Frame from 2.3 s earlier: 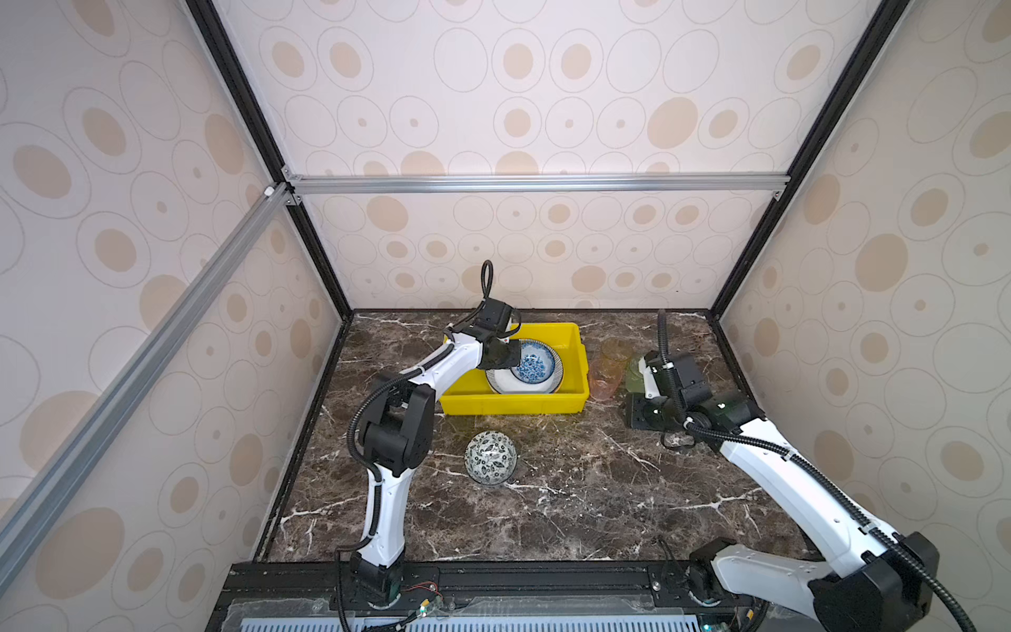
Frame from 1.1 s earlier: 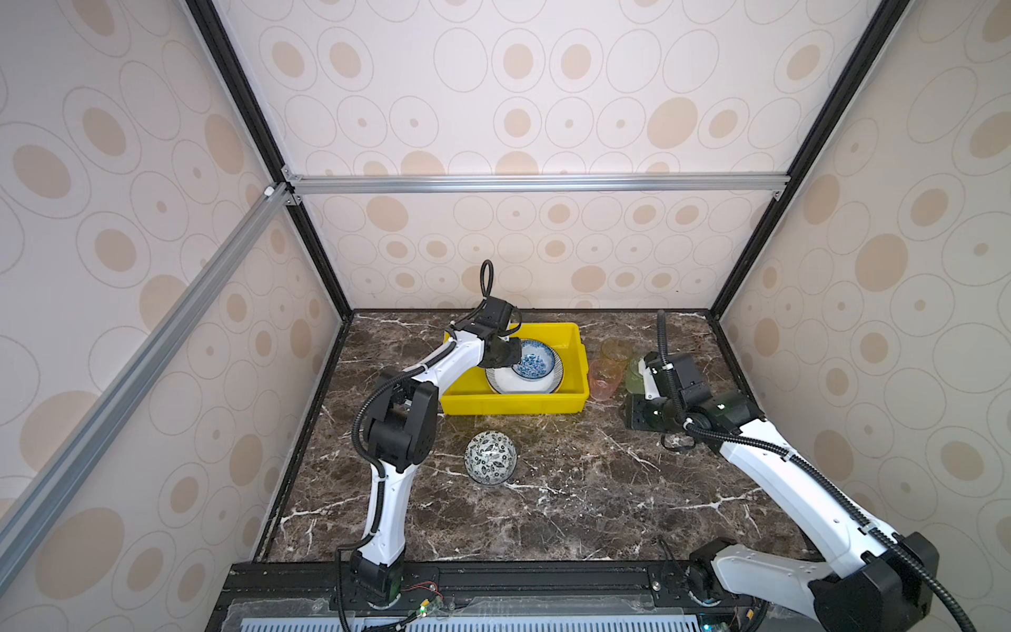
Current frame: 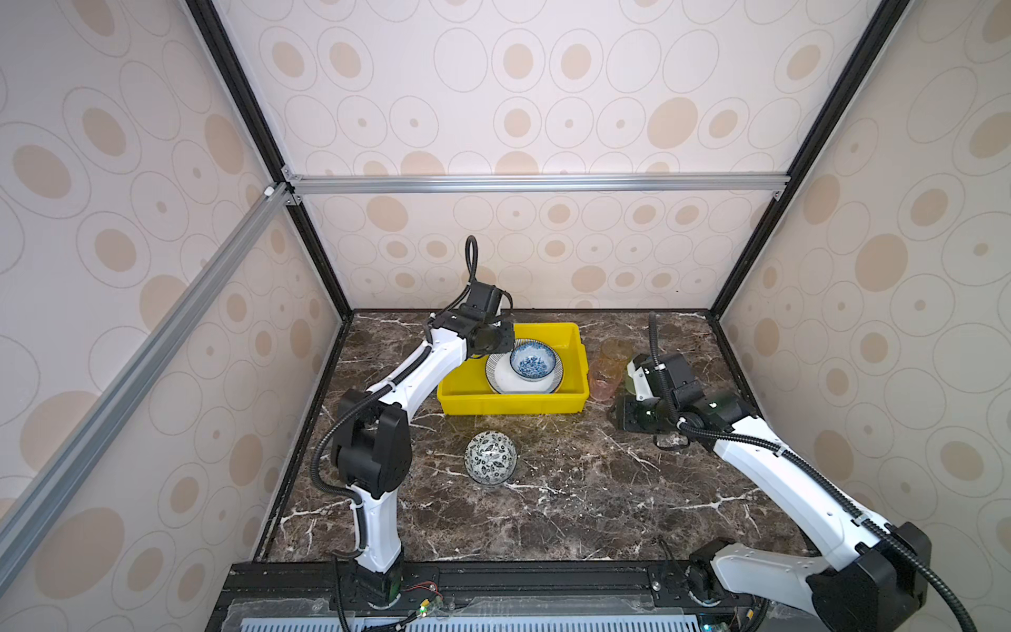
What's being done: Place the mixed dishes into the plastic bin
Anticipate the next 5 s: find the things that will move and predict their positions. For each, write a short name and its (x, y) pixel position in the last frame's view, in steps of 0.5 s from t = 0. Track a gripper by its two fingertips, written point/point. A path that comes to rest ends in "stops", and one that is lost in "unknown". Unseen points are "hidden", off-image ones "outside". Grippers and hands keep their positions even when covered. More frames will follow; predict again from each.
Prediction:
robot's left gripper: (502, 341)/(507, 341) (482, 362)/(488, 362) (457, 381)/(463, 381) (447, 398)/(454, 398) (439, 421)/(446, 420) (432, 438)/(440, 437) stops
robot's right gripper: (607, 413)/(624, 415) (580, 417)/(597, 417) (545, 422)/(562, 420) (527, 429)/(544, 425) (516, 432)/(533, 428) (509, 438)/(525, 434) (508, 442)/(522, 438) (503, 443)/(515, 440) (502, 444)/(510, 441) stops

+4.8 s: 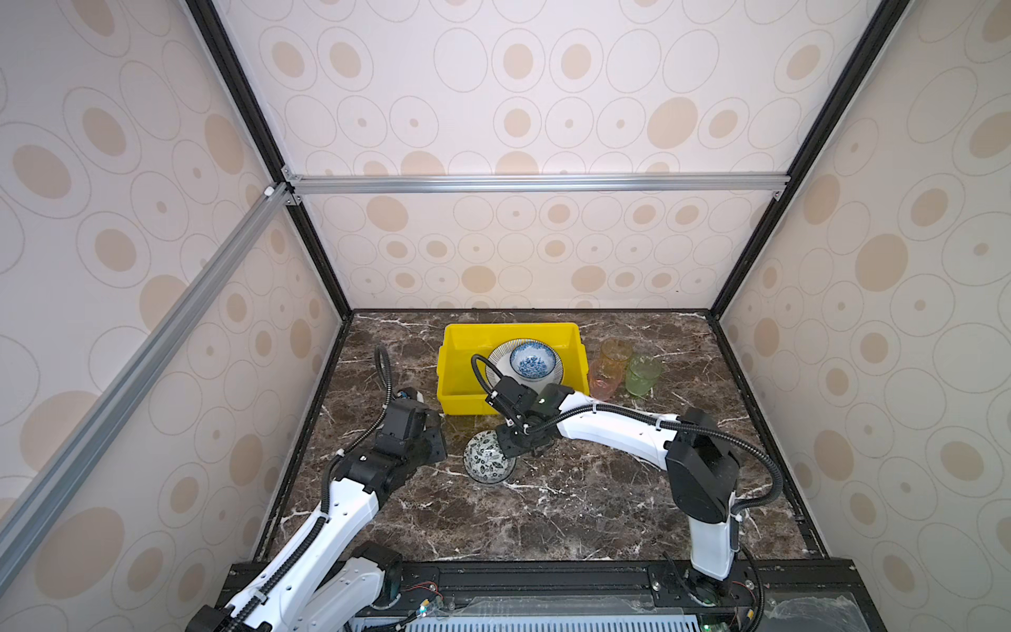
black-and-white leaf-patterned bowl: (490, 457) (488, 457) (487, 457) (486, 451) (488, 443) (506, 430) (526, 414) (543, 397) (551, 382) (553, 373) (550, 367)
robot's left gripper: (432, 439)/(440, 437) (432, 439)/(440, 437) (431, 437)/(439, 435) (430, 430)/(439, 428) (428, 424)/(437, 421) (428, 424)/(437, 422) (432, 426)/(441, 424) (435, 426)/(444, 424) (438, 425)/(448, 422) stops
robot's right gripper: (505, 445)/(508, 444) (505, 444)/(506, 444) (503, 445)/(504, 444) (503, 437)/(504, 437) (507, 430)/(508, 430) (524, 419)/(524, 418) (551, 399)/(552, 399) (569, 387)/(570, 387) (579, 372)/(579, 372) (576, 370)/(577, 370) (573, 366)/(573, 366)

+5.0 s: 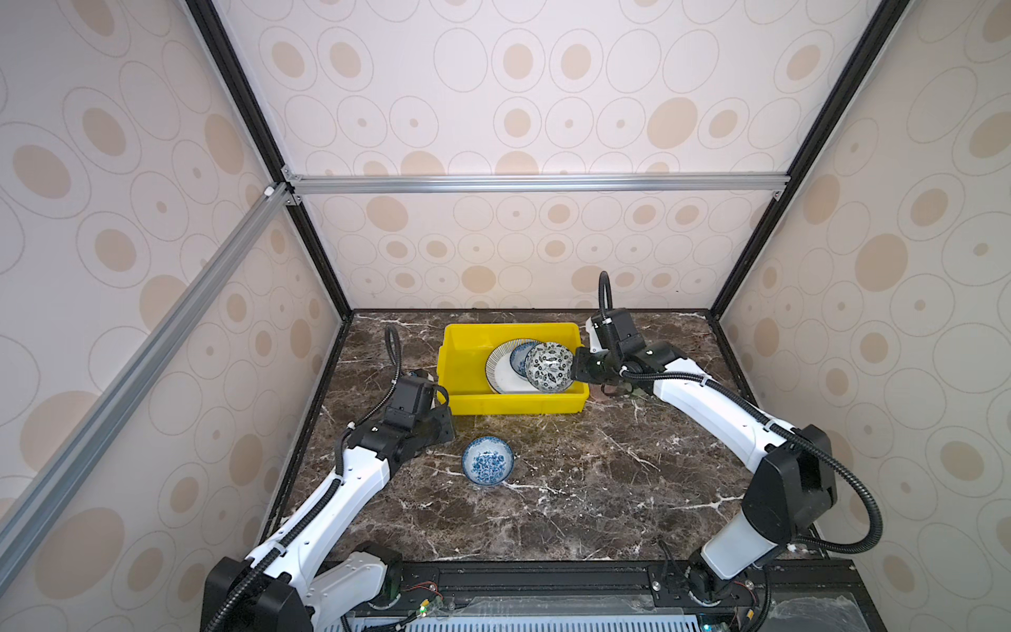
robot's right gripper: (572, 365)/(573, 365) (568, 358)/(568, 358) (562, 355)/(562, 355) (556, 355)/(556, 355) (554, 354)/(555, 354) (554, 356)/(554, 356) (553, 360)/(553, 360) (552, 360)/(552, 360) (551, 360)/(554, 361) stops

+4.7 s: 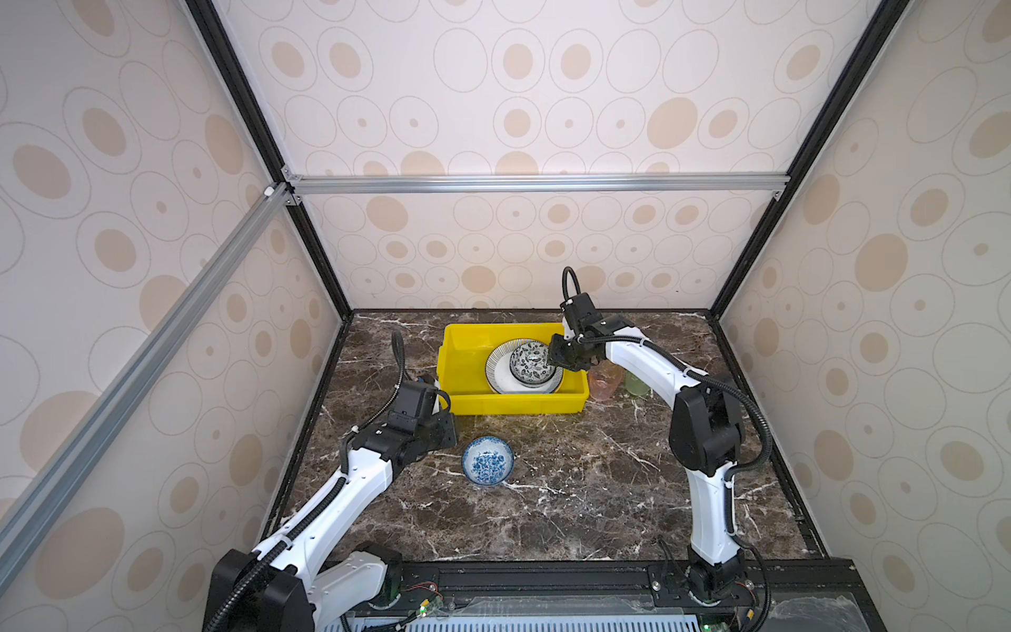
blue floral bowl: (488, 461) (488, 461) (488, 461) (488, 461) (488, 461) (488, 461) (488, 461) (489, 456) (495, 433) (507, 402) (520, 374)
robot's left gripper: (448, 429)/(458, 428) (448, 438)/(459, 435) (451, 447)/(463, 445) (456, 456)/(469, 454) (461, 462)/(474, 461) (461, 463)/(473, 461) (467, 463)/(471, 463) (469, 460)/(471, 459) (474, 438)/(476, 438) (486, 396)/(488, 396) (499, 372)/(501, 372)
robot's right gripper: (547, 356)/(557, 359) (553, 355)/(564, 358) (558, 359)/(571, 363) (560, 364)/(574, 368) (561, 369)/(576, 372) (558, 376)/(573, 379) (561, 380)/(577, 382) (571, 393)/(588, 395) (575, 393)/(592, 393) (586, 385)/(604, 386) (595, 384)/(614, 385)

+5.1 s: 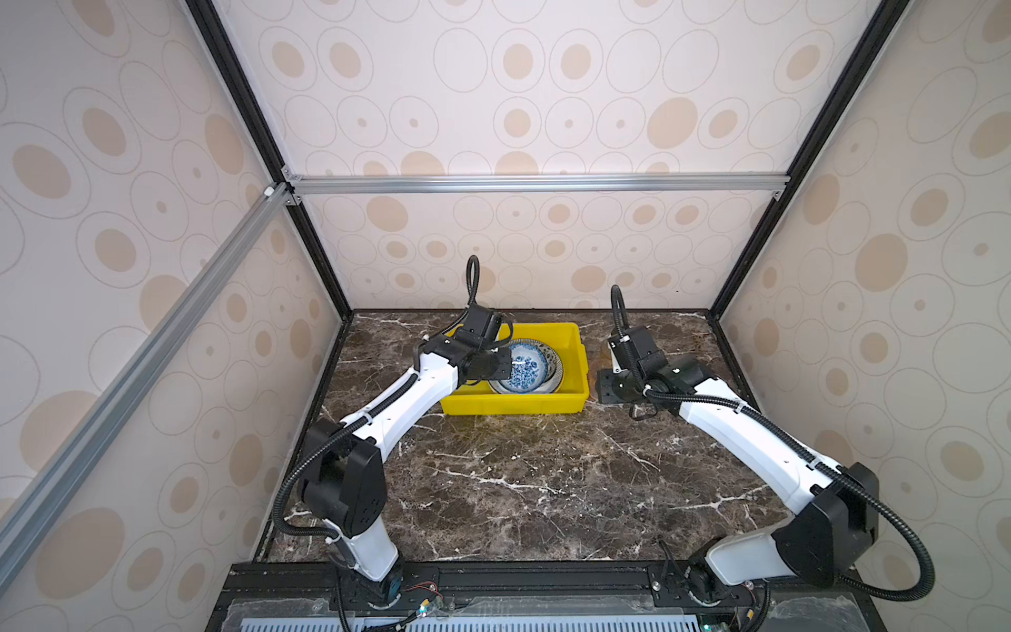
robot's left gripper: (502, 367)/(504, 367) (513, 356)/(515, 356) (516, 354)/(518, 354) (518, 351)/(520, 351) (519, 354)/(521, 354) (519, 356)/(521, 356) (518, 356)/(520, 356) (518, 357)/(520, 357) (516, 361)/(517, 361) stops

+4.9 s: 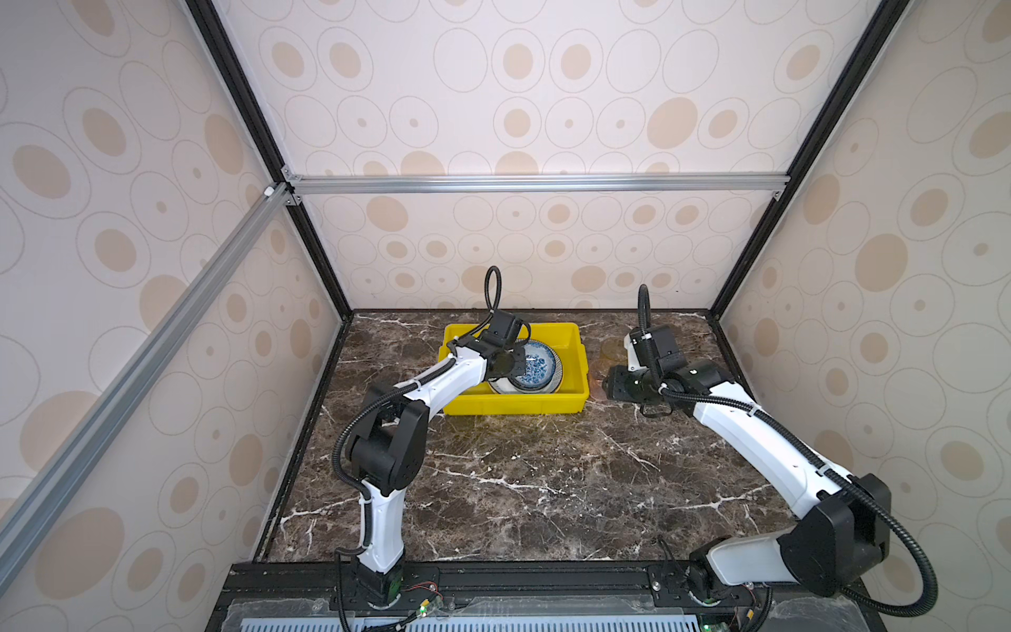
robot's left gripper: (512, 366)/(516, 365) (512, 366)/(517, 366) (511, 368)/(515, 368) (508, 366)/(512, 366) (507, 366)/(515, 366) (507, 364)/(511, 364) (506, 370)/(511, 370) (499, 345)/(507, 344) (479, 352)/(488, 352) (465, 363)/(475, 362) (462, 366)/(472, 365)

